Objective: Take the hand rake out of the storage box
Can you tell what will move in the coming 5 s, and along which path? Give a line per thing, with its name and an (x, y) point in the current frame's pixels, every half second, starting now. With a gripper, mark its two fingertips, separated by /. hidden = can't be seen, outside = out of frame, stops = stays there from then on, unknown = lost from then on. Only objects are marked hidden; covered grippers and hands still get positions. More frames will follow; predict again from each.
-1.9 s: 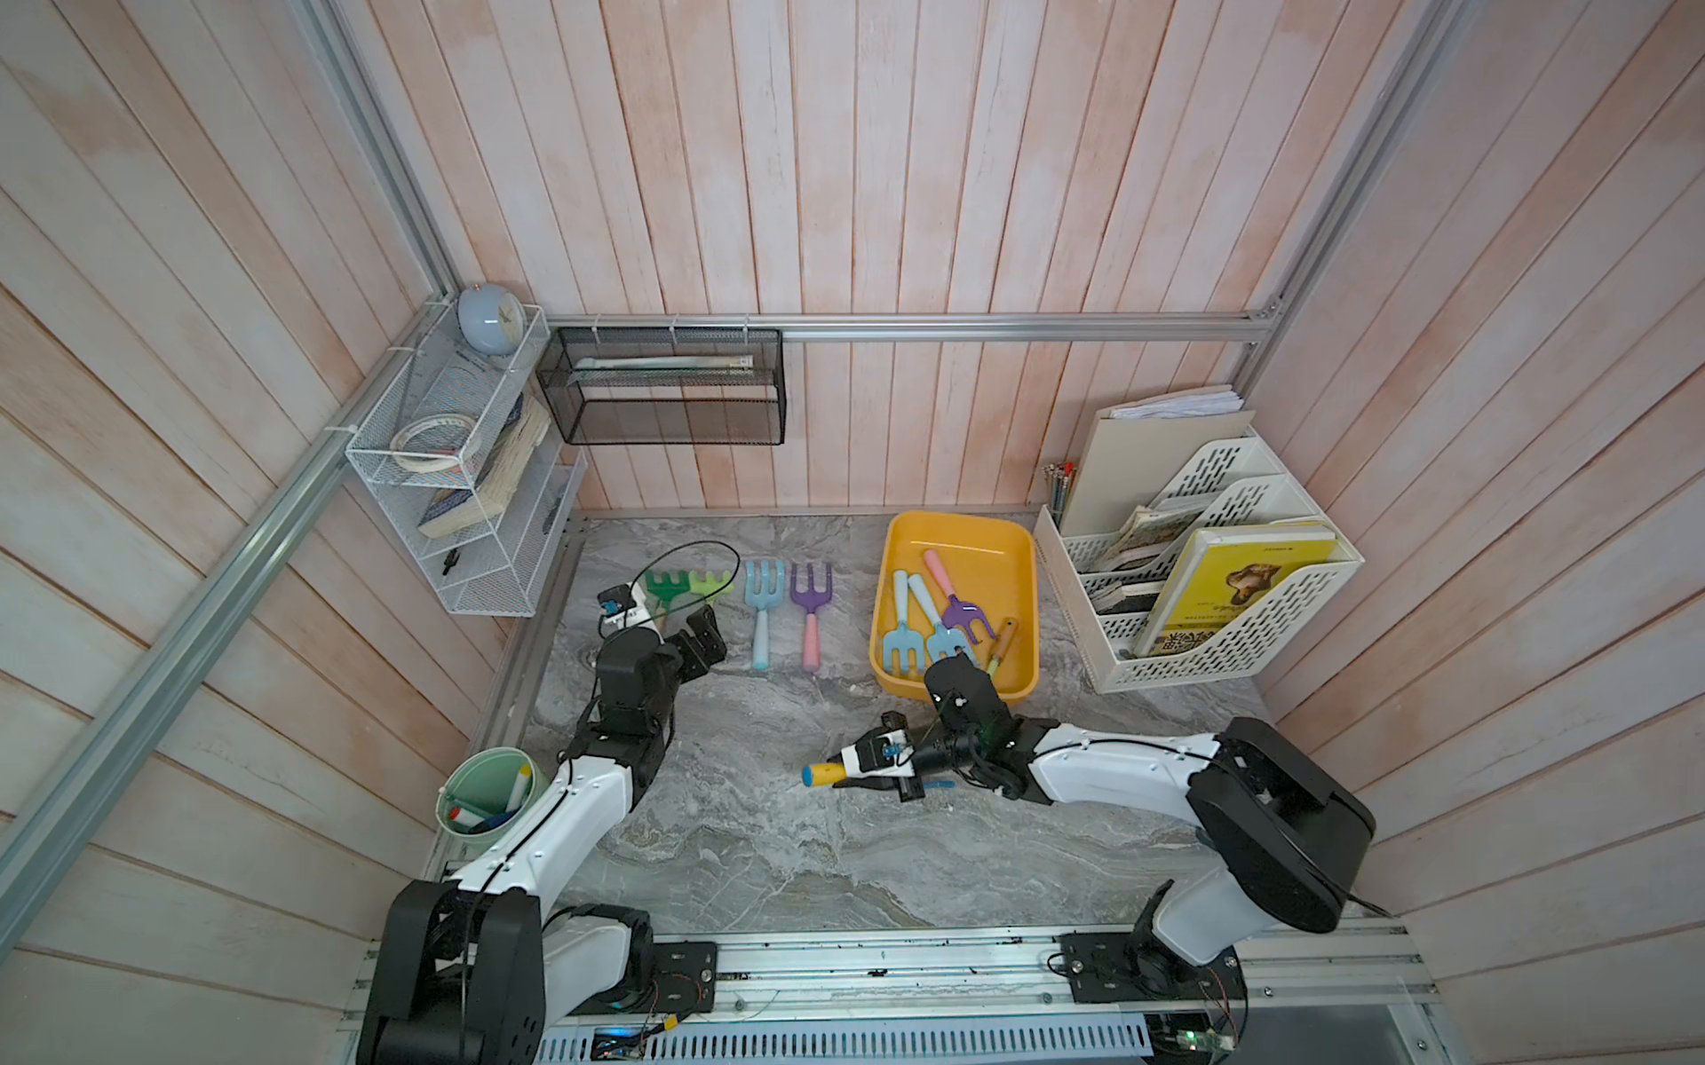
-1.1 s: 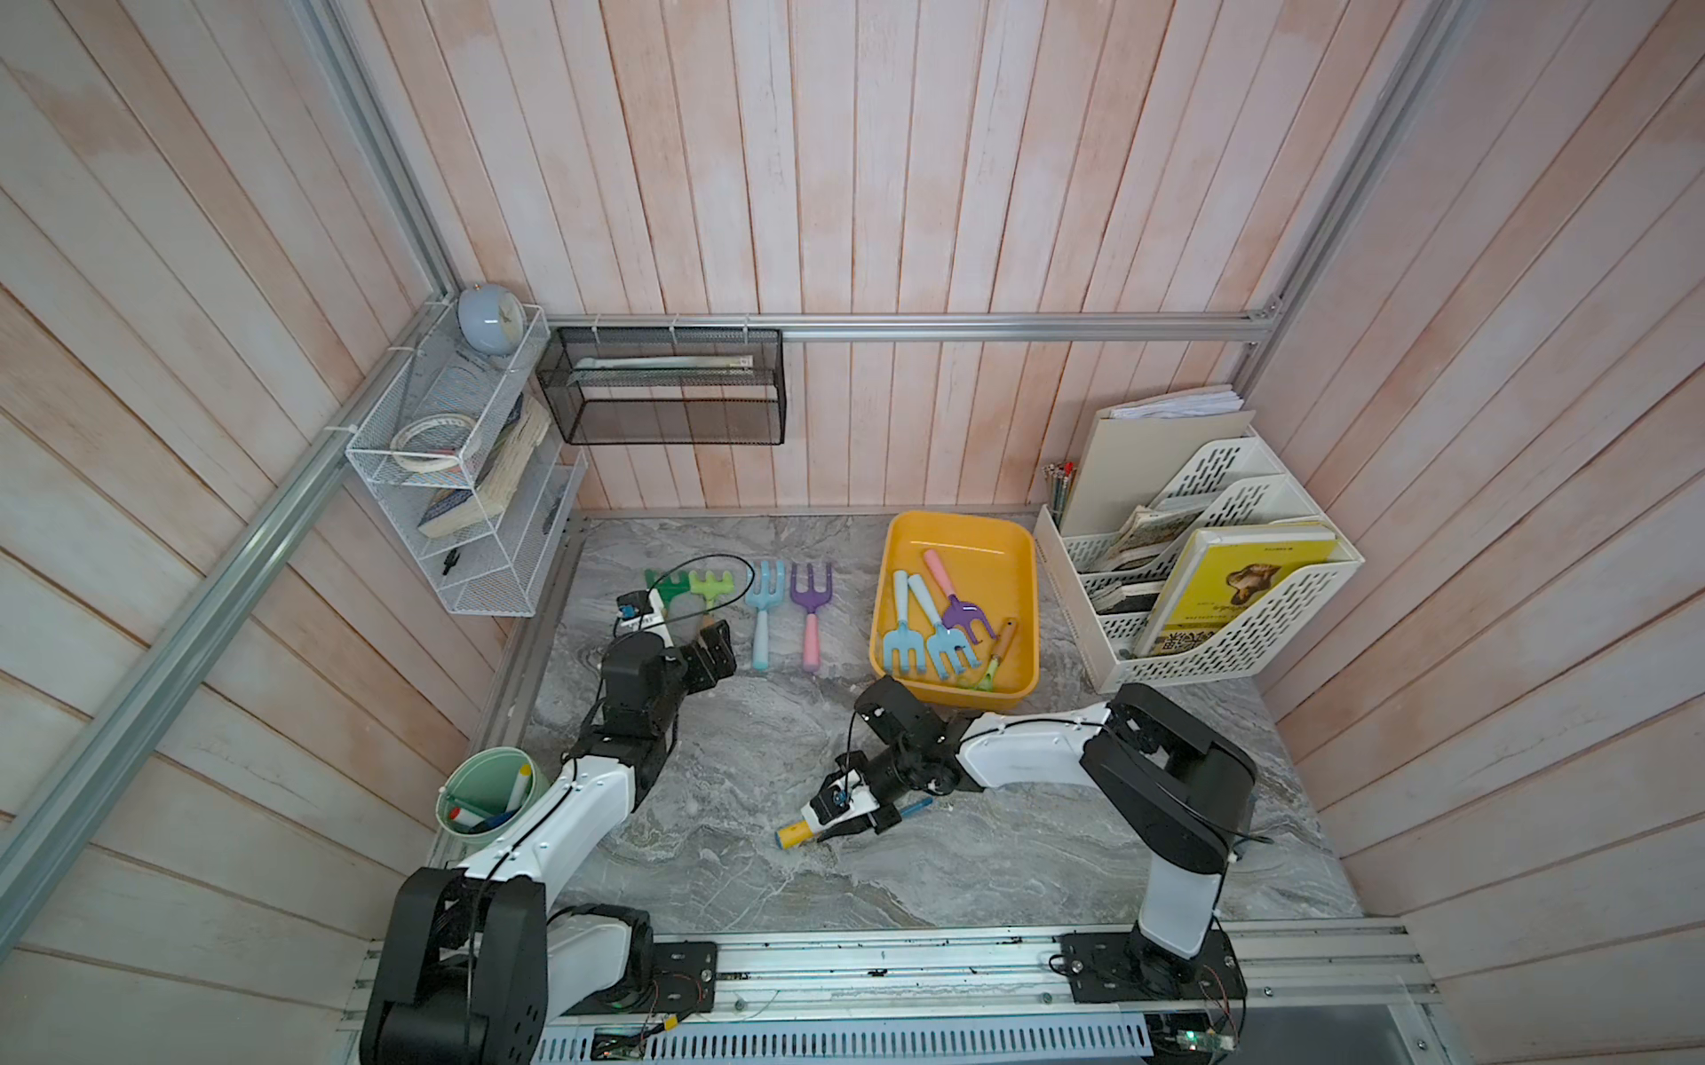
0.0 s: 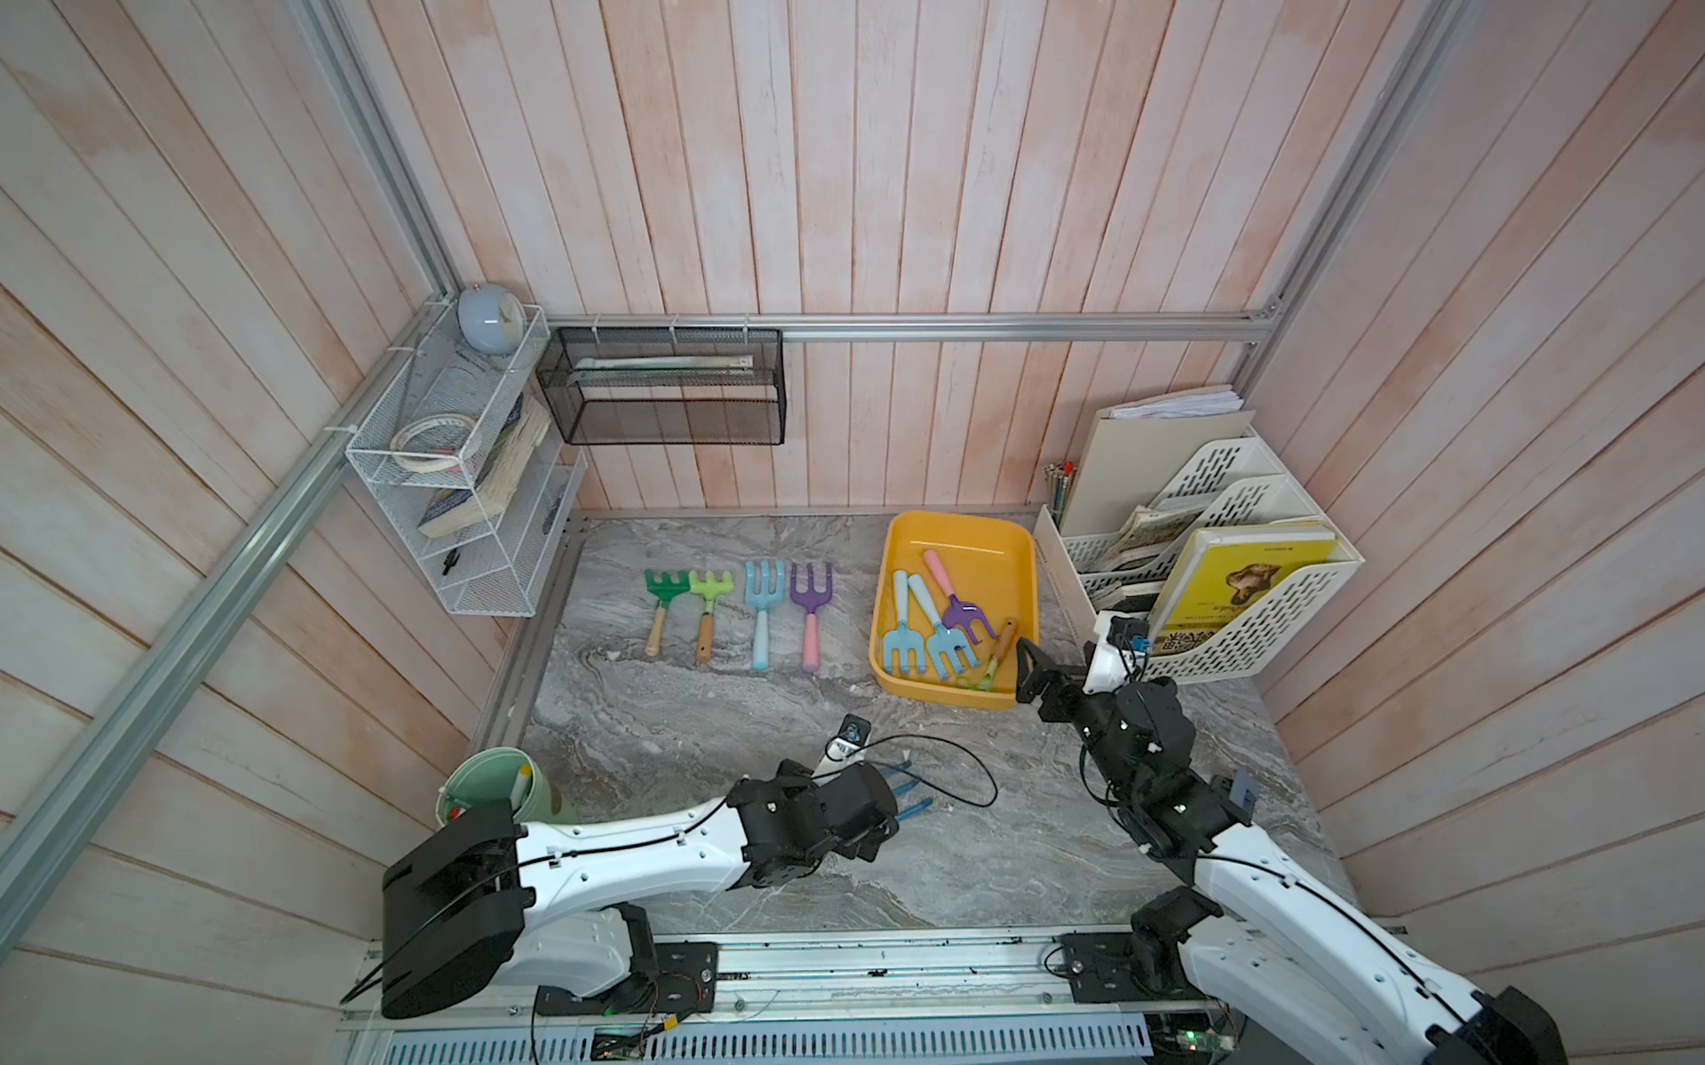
dark blue rake with yellow handle: (855, 807) (855, 807) (842, 802) (789, 777) (743, 767) stops
robot's left gripper: (809, 778)/(875, 808) (786, 797)/(844, 832) (814, 808)/(843, 823) (767, 789)/(781, 791) (730, 789)/(747, 789) (709, 804)/(753, 800) (696, 804)/(742, 795) (766, 649)/(835, 642) (883, 588)/(914, 593) stops

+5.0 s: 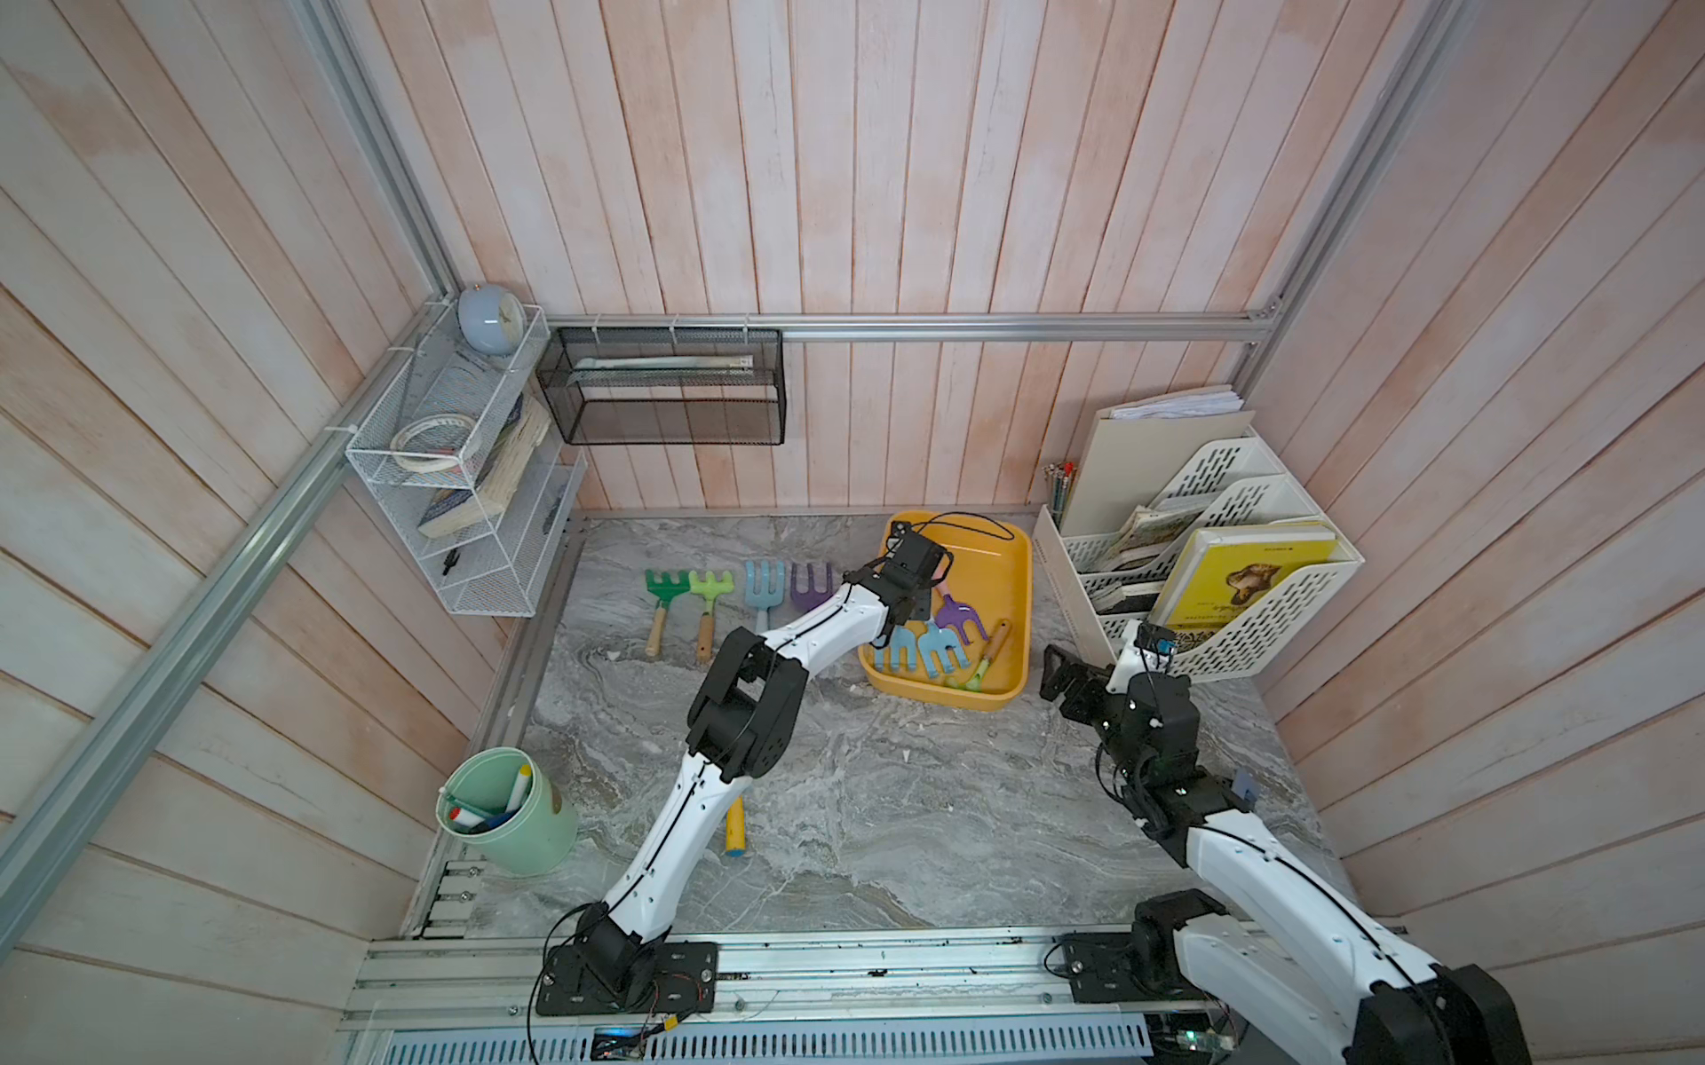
light blue hand fork: (895, 623) (896, 624) (900, 626) (898, 625) (898, 621) (884, 722) (886, 818) stops
robot's left gripper: (891, 593)/(911, 594) (898, 593)/(915, 595) (895, 604)/(913, 607) (905, 604)/(918, 607) (907, 586)/(920, 592) (895, 656)/(907, 668) (915, 803)/(920, 819) (883, 733)/(915, 795) (728, 633)/(789, 635) (715, 649)/(775, 647) (713, 652)/(774, 652)
robot's right gripper: (1050, 648)/(1107, 667) (1048, 649)/(1104, 669) (1046, 652)/(1101, 670) (1045, 652)/(1100, 671) (1046, 650)/(1101, 669) (1044, 648)/(1097, 665) (1031, 653)/(1081, 666) (994, 690)/(1044, 698) (899, 826)/(921, 762) (858, 814)/(874, 748) (903, 848)/(896, 784)

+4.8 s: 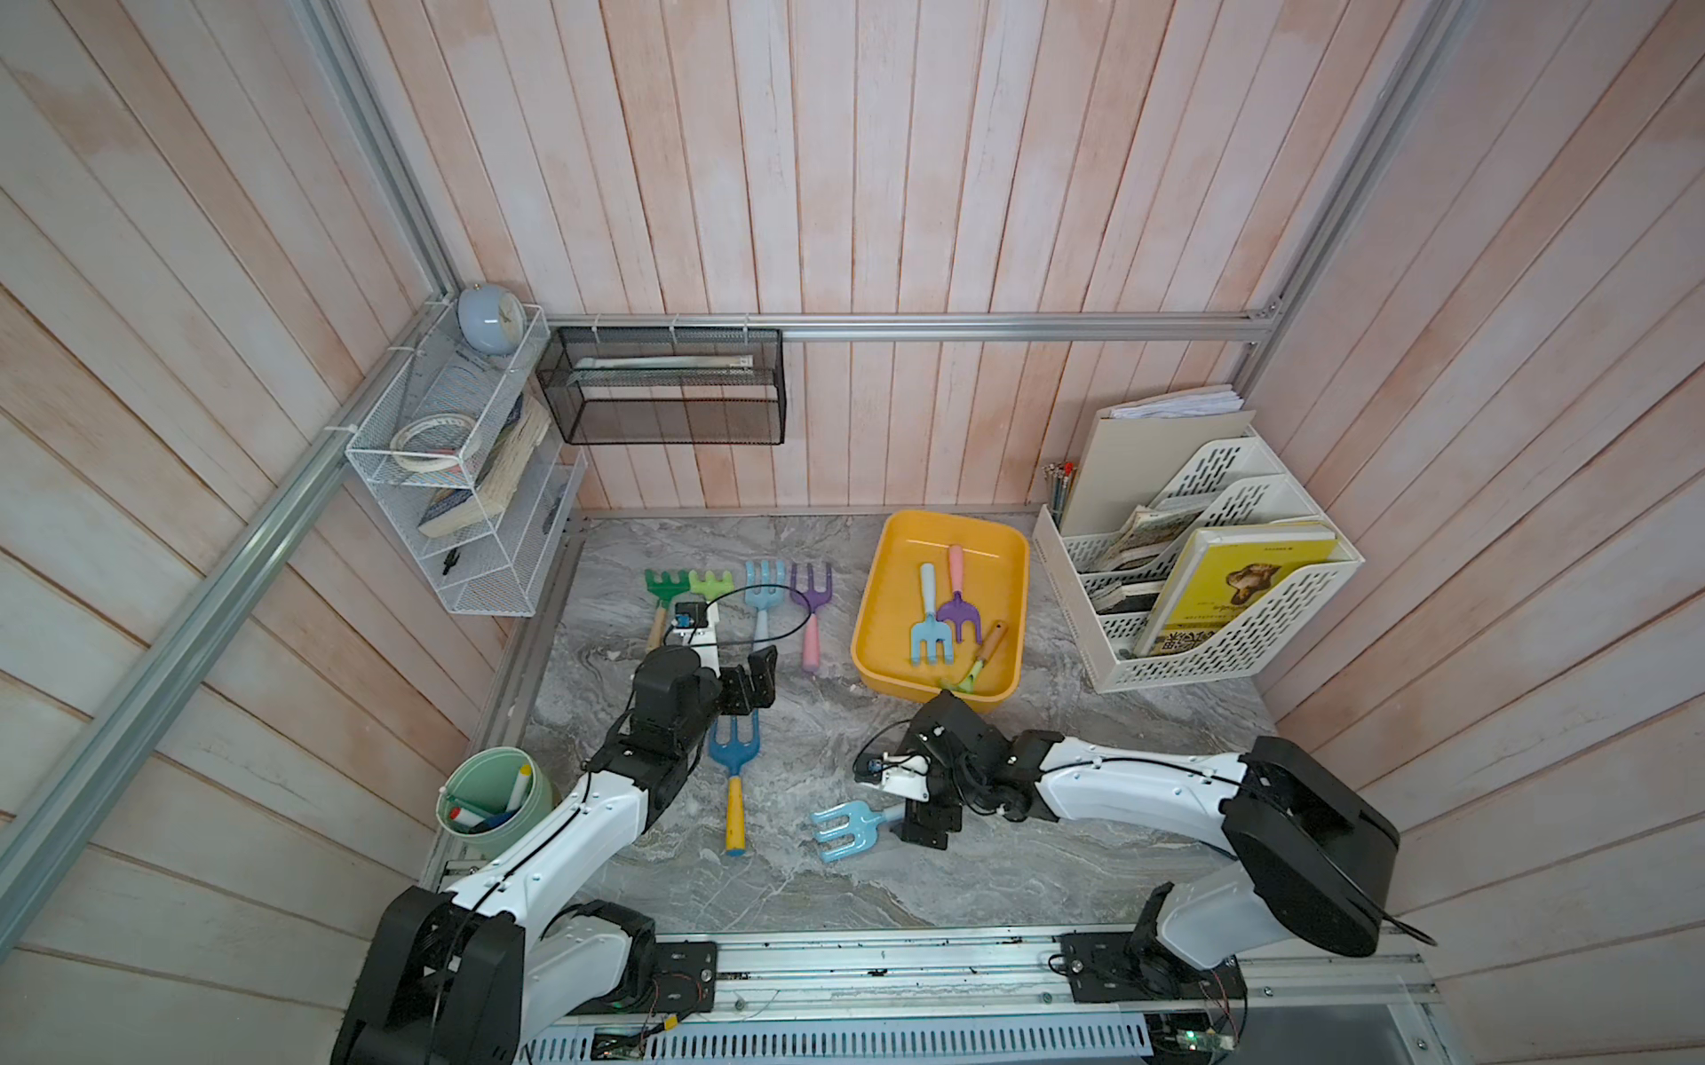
light blue hand fork: (882, 820) (876, 801) (871, 782) (843, 775) (826, 778) (818, 779) (805, 778) stops
robot's left gripper: (714, 652)/(774, 652) (712, 653)/(773, 653) (703, 652)/(766, 651) (664, 656)/(728, 642) (666, 656)/(730, 641) (672, 660)/(735, 646) (674, 660)/(737, 649) (674, 660)/(737, 649) (673, 661)/(736, 650) (691, 658)/(752, 650) (699, 646)/(760, 641)
robot's right gripper: (894, 831)/(897, 761) (896, 833)/(891, 801) (886, 812)/(888, 796) (824, 771)/(837, 764) (823, 785)/(843, 782) (815, 783)/(839, 780) (799, 778)/(814, 777) (783, 774)/(805, 772) (839, 665)/(876, 660) (927, 576)/(959, 574) (913, 583)/(935, 581)

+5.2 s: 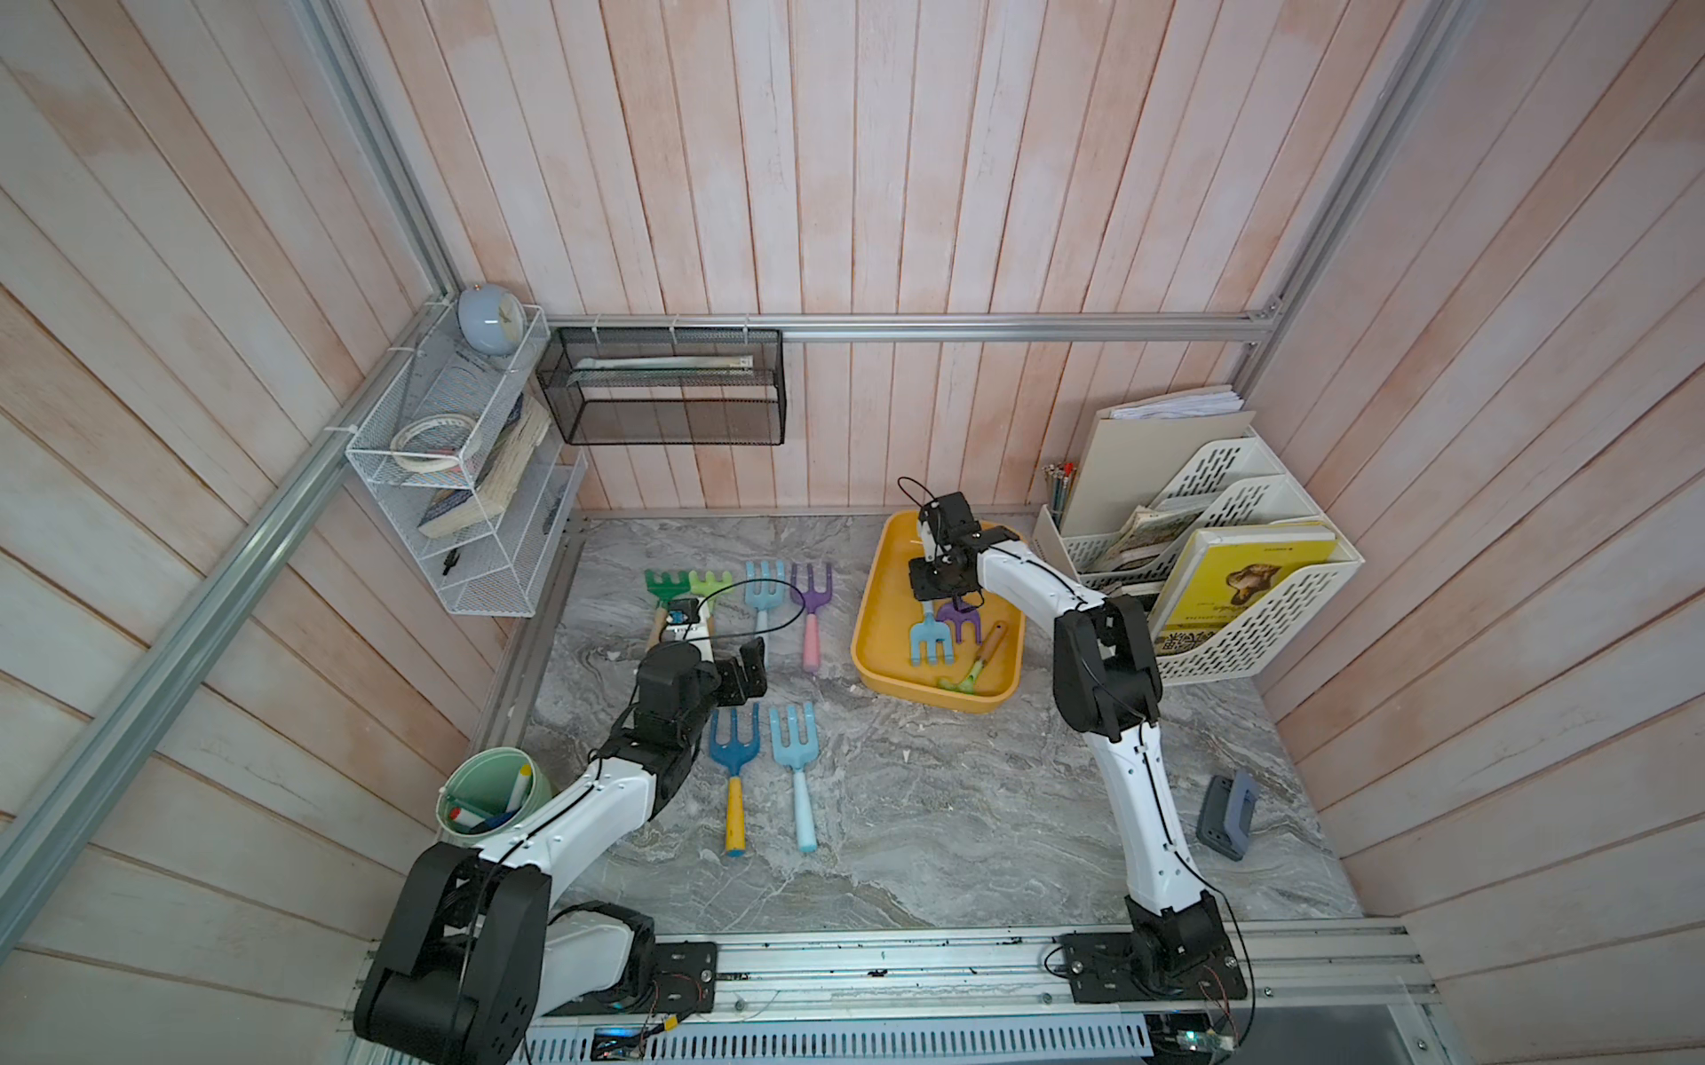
light blue hand fork: (930, 615) (933, 620) (916, 629) (897, 700) (900, 821) (897, 815) (894, 809) (892, 807) (891, 807) (888, 804) (877, 791)
robot's left gripper: (700, 647)/(761, 643) (696, 642)/(758, 637) (690, 637)/(753, 632) (685, 640)/(748, 635) (700, 640)/(761, 641) (717, 638)/(776, 647) (735, 639)/(791, 656) (872, 766)/(911, 827) (877, 791)/(911, 838) (881, 784)/(896, 800) (874, 784)/(885, 791)
robot's right gripper: (913, 587)/(931, 585) (904, 597)/(921, 593) (902, 591)/(915, 587) (859, 778)/(853, 758) (867, 860)/(857, 843) (866, 847)/(845, 819) (888, 808)/(880, 734) (968, 655)/(1027, 652) (971, 666)/(1024, 672) stops

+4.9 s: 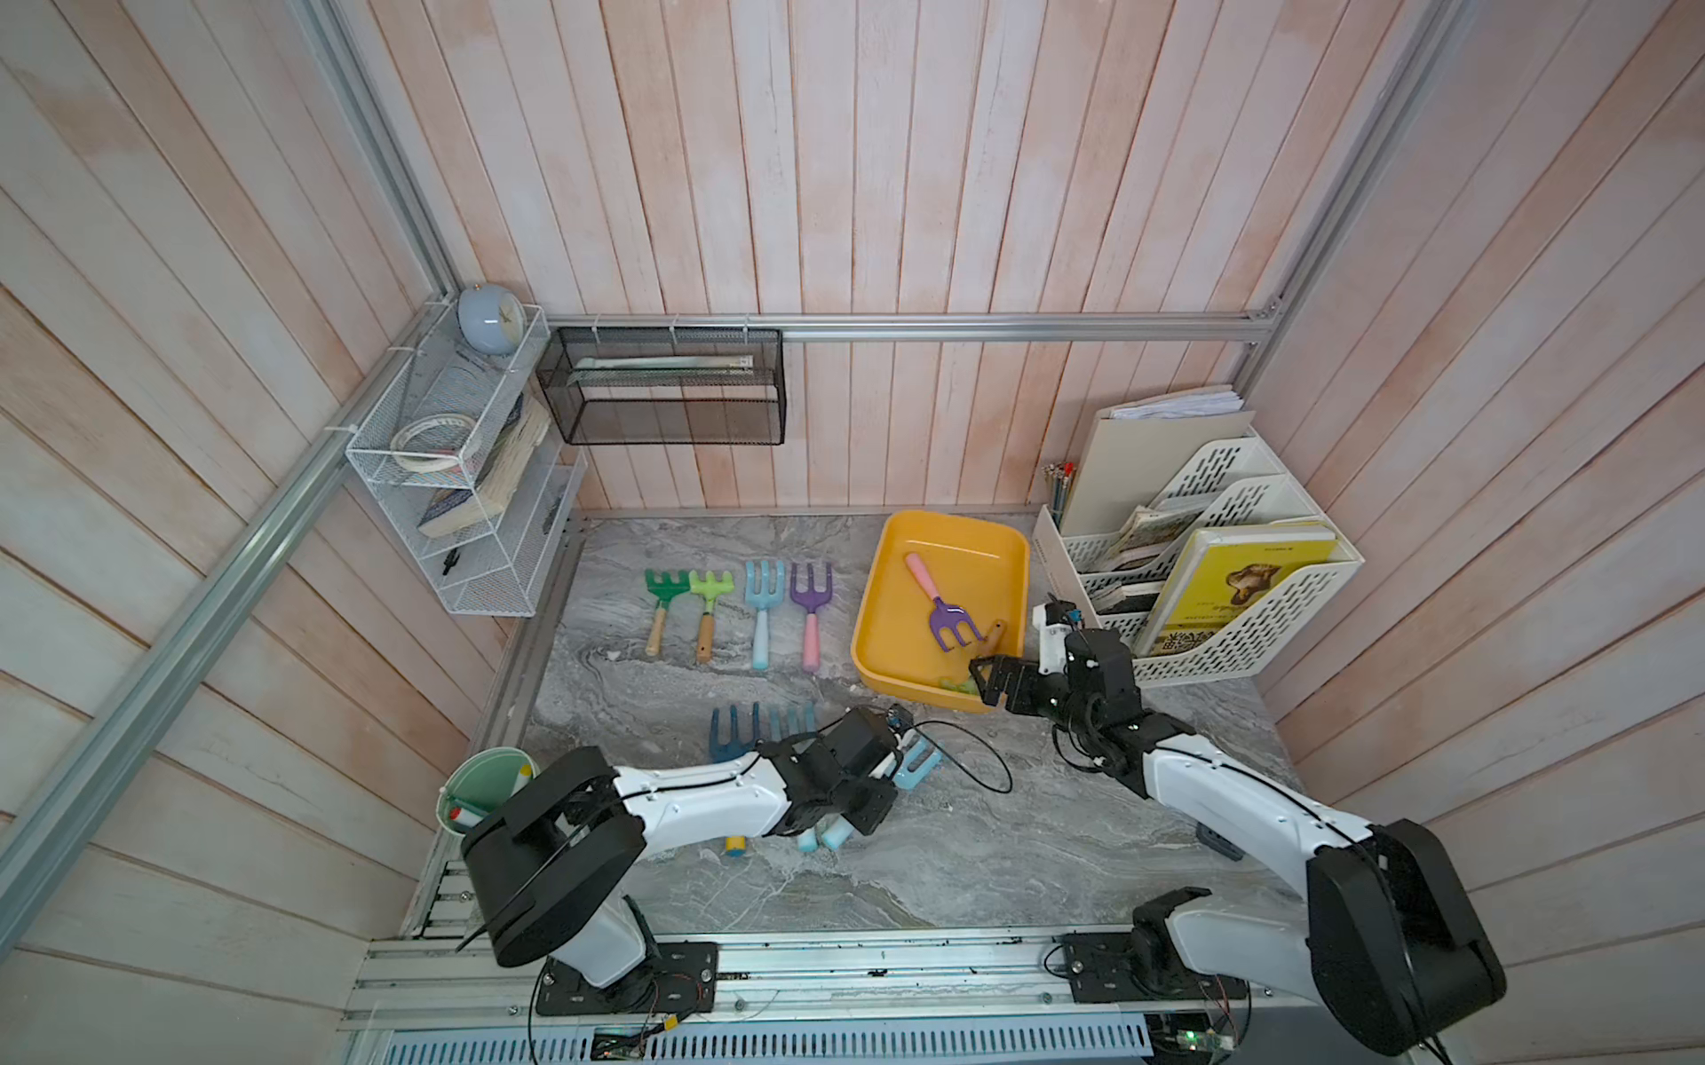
robot's left gripper: (876, 785)/(887, 794) (851, 782)/(864, 784) (849, 777)/(865, 775) (852, 779)/(876, 776) (773, 667)/(830, 649) (723, 624)/(777, 612) (731, 628)/(781, 618) (728, 630)/(777, 619) stops
robot's right gripper: (972, 664)/(1023, 671) (975, 663)/(1026, 672) (978, 664)/(1028, 674) (981, 661)/(1031, 670) (978, 650)/(1034, 657) (1002, 633)/(1021, 638) (996, 605)/(1008, 607) (994, 583)/(1002, 582) (980, 571)/(1006, 567) (892, 592)/(910, 570) (888, 587)/(895, 578)

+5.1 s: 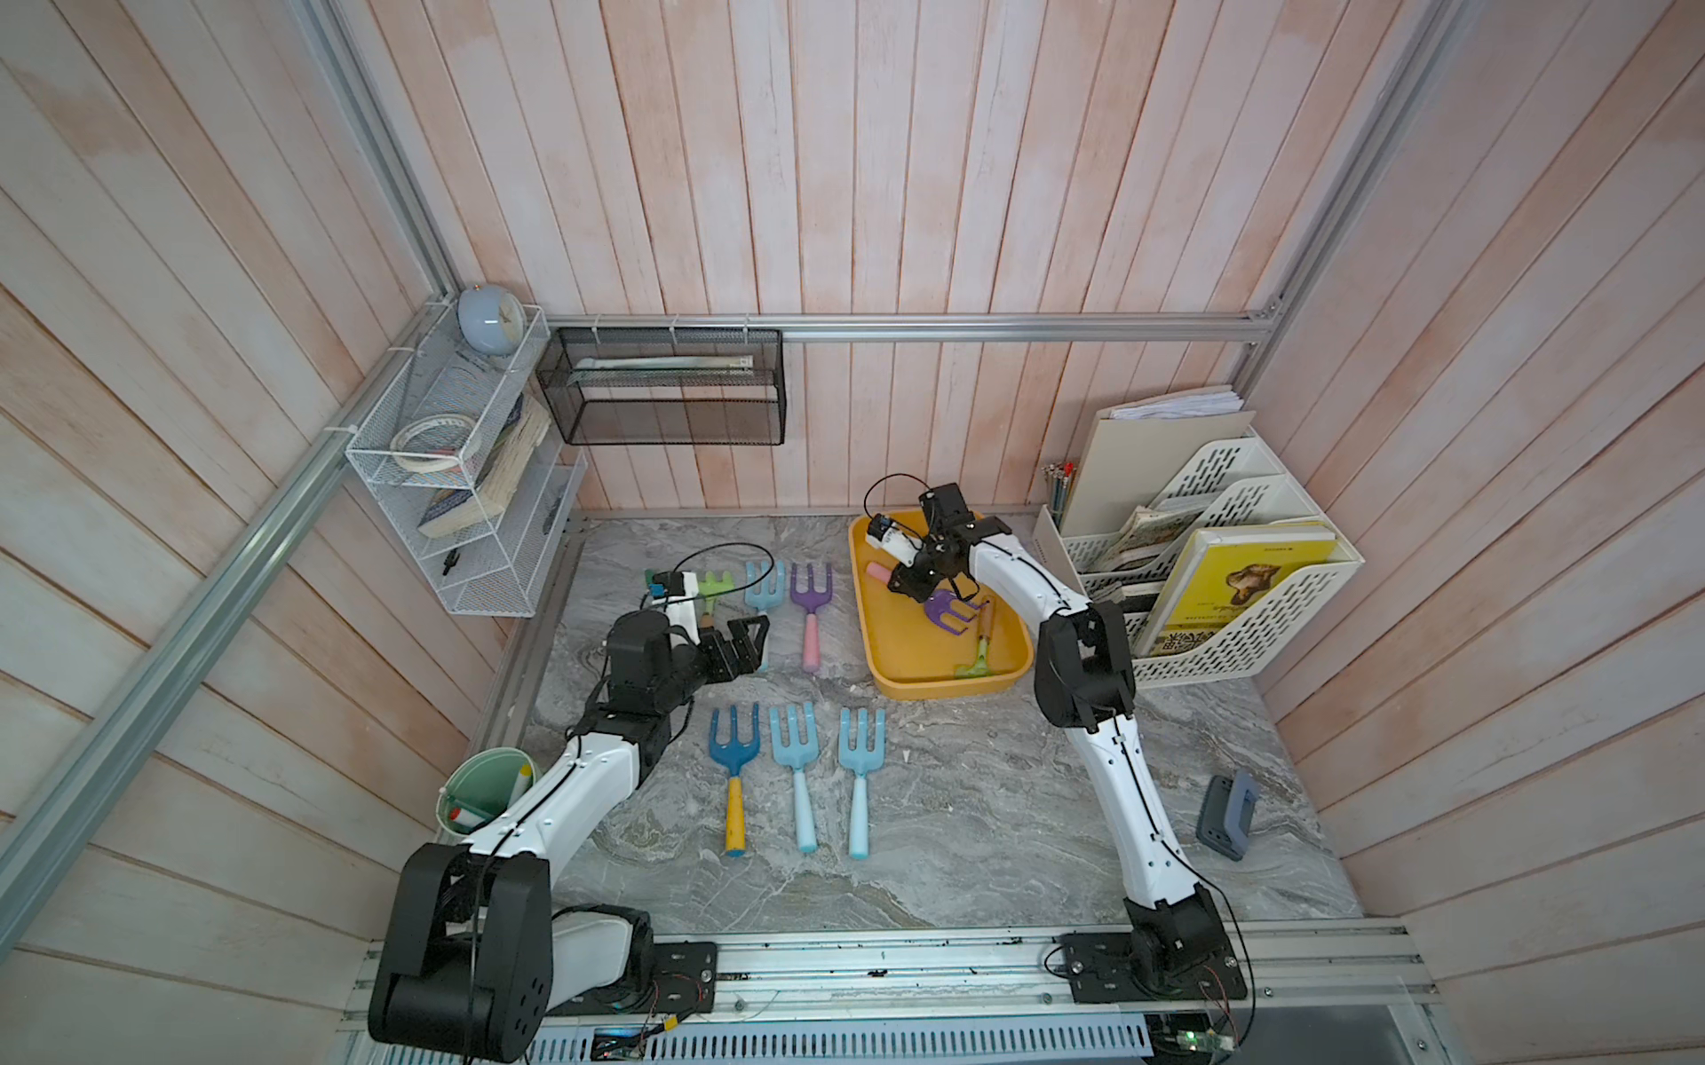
purple rake with pink handle: (922, 596) (942, 633) (960, 676) (962, 740) (963, 791) (959, 791) stops
robot's left gripper: (716, 630)/(766, 622) (712, 630)/(763, 621) (706, 635)/(759, 626) (710, 643)/(761, 635) (737, 636)/(782, 640) (756, 630)/(804, 647) (800, 671)/(860, 700) (869, 733)/(914, 787) (905, 762)/(929, 814) (934, 793)/(945, 826) (934, 794)/(940, 808)
robot's right gripper: (888, 588)/(894, 579) (900, 578)/(906, 568) (922, 739)/(919, 721) (914, 814)/(907, 797) (927, 814)/(914, 785) (917, 733)/(937, 668) (972, 650)/(1035, 638) (987, 649)/(1050, 651) (999, 648)/(1062, 653) (1010, 639)/(1075, 646) (1020, 641)/(1085, 651)

